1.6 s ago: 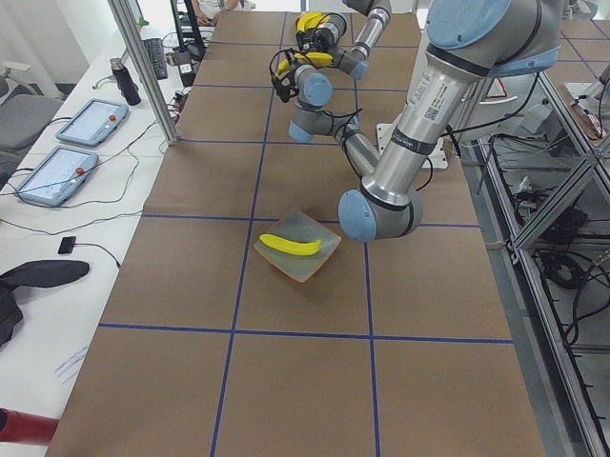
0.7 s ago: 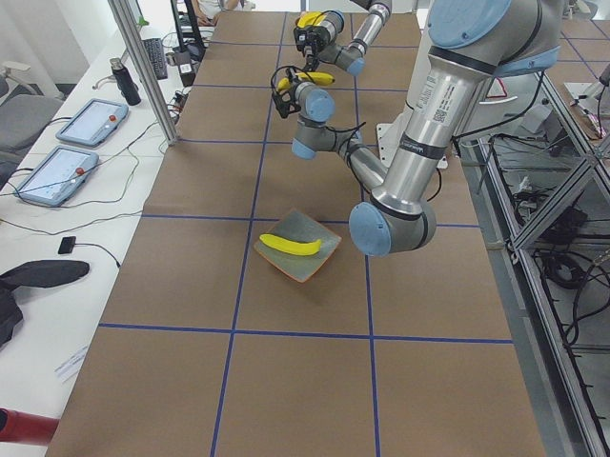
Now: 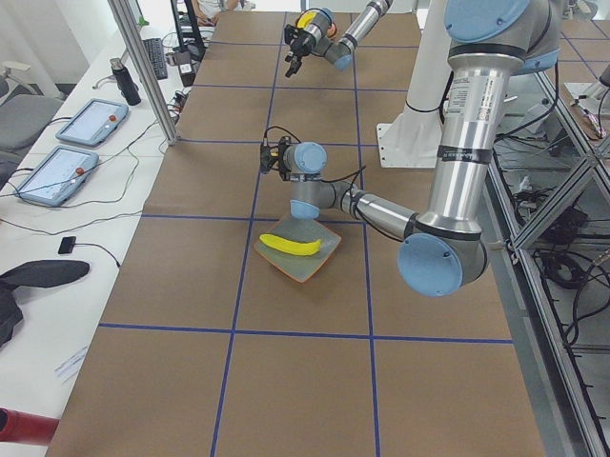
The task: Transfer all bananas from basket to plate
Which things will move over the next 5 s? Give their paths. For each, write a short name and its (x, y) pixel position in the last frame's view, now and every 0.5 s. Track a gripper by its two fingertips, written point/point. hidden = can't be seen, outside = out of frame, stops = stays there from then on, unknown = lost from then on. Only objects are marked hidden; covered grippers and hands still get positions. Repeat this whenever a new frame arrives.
curved yellow banana: (284, 153) (278, 192) (271, 230) (271, 251) (277, 250) (284, 249) (289, 248) (289, 245) (290, 243) (292, 239) (294, 237)
robot's left gripper: (279, 164)/(279, 153) (265, 202)/(268, 191) (255, 236)/(259, 225) (253, 258)/(257, 248) (265, 261)/(267, 251) (276, 260)/(278, 249) (286, 262)/(287, 252) (287, 262)/(288, 252) (286, 265)/(289, 242) (291, 246)/(294, 221) (283, 239)/(285, 212)
robot's right gripper: (286, 61)/(286, 75) (278, 61)/(278, 70) (270, 50)/(270, 54) (272, 35)/(270, 35) (277, 34)/(275, 34) (277, 34)/(275, 34) (278, 34)/(276, 34) (279, 34)/(277, 34) (279, 34)/(277, 34) (279, 35)/(277, 35) (284, 24)/(282, 24)

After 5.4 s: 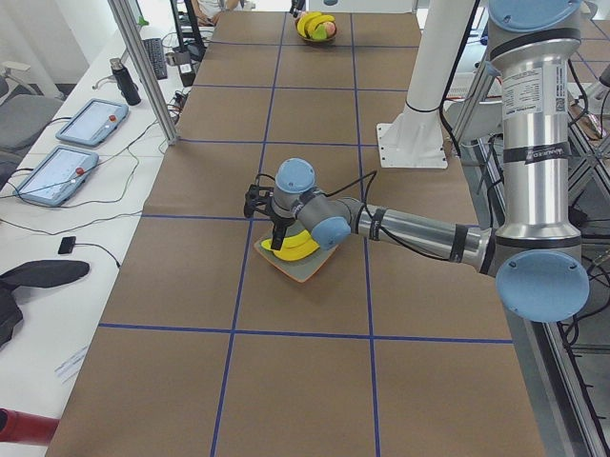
robot's right gripper: (294, 19)/(291, 15) (301, 15)/(295, 10) (299, 15)/(291, 11) (302, 22)/(292, 18) (304, 25)/(294, 22) (301, 23)/(290, 19) (304, 25)/(293, 22) (306, 27)/(294, 24) (308, 26)/(297, 25) stops

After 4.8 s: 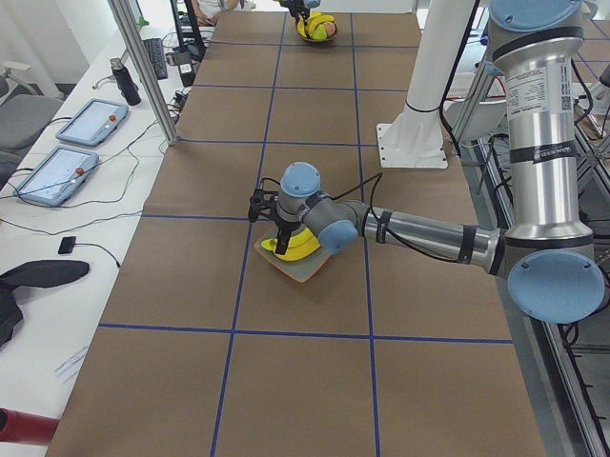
yellow banana: (305, 22) (300, 14) (296, 6) (291, 3) (287, 7) (285, 20) (286, 43) (294, 53) (304, 60) (309, 64) (311, 66)
robot's left gripper: (279, 249)/(285, 222) (279, 249)/(285, 222) (279, 248)/(285, 221) (273, 230)/(277, 202) (267, 188)/(267, 161) (270, 162)/(268, 135) (278, 139)/(276, 113) (295, 113)/(293, 87) (314, 96)/(316, 70) (322, 87)/(325, 61) (322, 85)/(324, 59)
robot's right gripper: (307, 27)/(300, 26) (303, 24)/(297, 23) (293, 11)/(288, 10) (285, 7)/(282, 6) (280, 11)/(279, 11) (276, 23)/(275, 23) (277, 46)/(278, 46) (288, 58)/(288, 59) (296, 63)/(296, 65) (298, 67)/(298, 69) (300, 67)/(300, 70)

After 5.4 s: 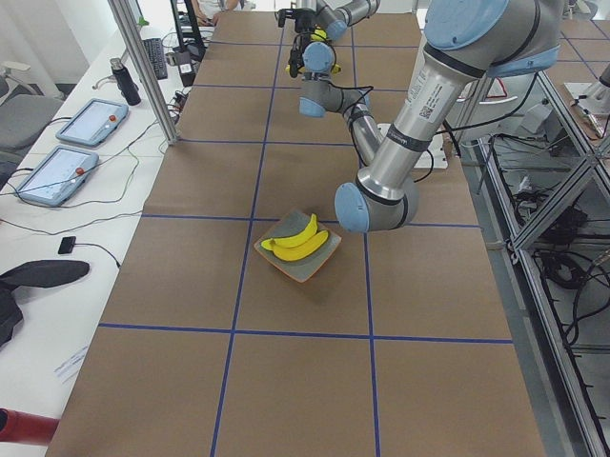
yellow banana: (314, 68) (318, 68) (321, 68) (322, 67) (323, 67) (324, 66) (325, 66) (323, 70) (321, 75) (315, 96) (304, 137)
robot's left gripper: (322, 82)/(324, 56) (323, 80)/(325, 54) (323, 80)/(325, 56) (324, 79)/(325, 57) (325, 77)/(327, 57) (327, 76)/(328, 58) (328, 75)/(329, 59) (329, 73)/(330, 61) (329, 74)/(330, 63) (320, 112)/(320, 101) (311, 161)/(309, 151)
robot's right gripper: (303, 66)/(302, 69) (308, 68)/(306, 72) (309, 67)/(307, 70) (310, 66)/(308, 70) (311, 65)/(309, 69) (312, 65)/(310, 69) (312, 64)/(310, 68) (312, 63)/(310, 68) (313, 56)/(309, 66) (305, 49)/(302, 58) (299, 48)/(298, 54)

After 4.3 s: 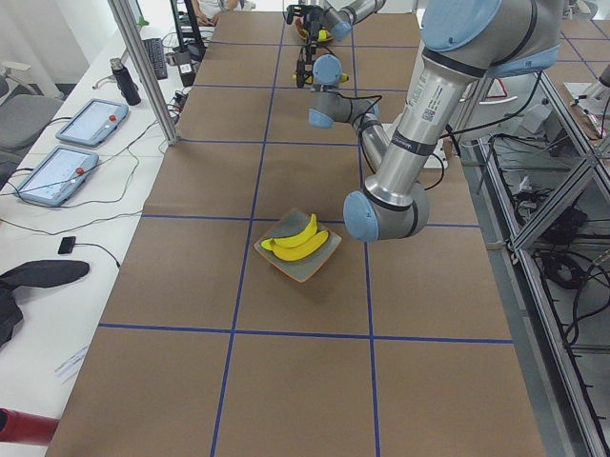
yellow banana: (320, 77) (309, 118) (298, 159) (286, 199) (284, 212) (283, 220) (285, 226) (288, 230) (292, 235) stops
robot's left gripper: (325, 88)/(326, 77) (316, 140)/(315, 129) (305, 181)/(300, 171) (300, 204)/(295, 195) (299, 217)/(293, 209) (298, 223)/(293, 215) (297, 228)/(292, 220) (295, 231)/(290, 222) (293, 230)/(283, 209) (290, 218)/(281, 196) (285, 217)/(282, 193)
robot's right gripper: (310, 53)/(307, 62) (301, 48)/(300, 55) (297, 49)/(298, 55) (294, 45)/(296, 49) (291, 40)/(292, 42) (290, 40)/(291, 41) (290, 39)/(291, 41) (290, 39)/(291, 41) (290, 38)/(291, 39) (289, 33)/(289, 33) (294, 23)/(293, 21)

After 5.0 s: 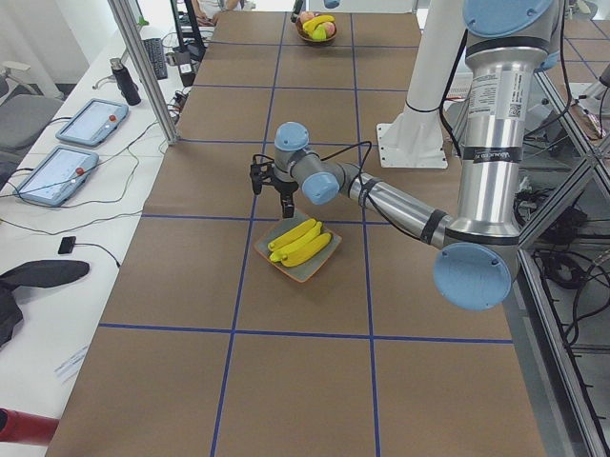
robot's right gripper: (293, 23)/(293, 21) (304, 18)/(301, 15) (312, 17)/(306, 14) (318, 22)/(311, 18) (321, 22)/(314, 19) (321, 22)/(314, 19) (321, 23)/(316, 20) (321, 24)/(317, 23) (320, 24)/(316, 23) (317, 19)/(314, 17) (313, 10)/(309, 8)

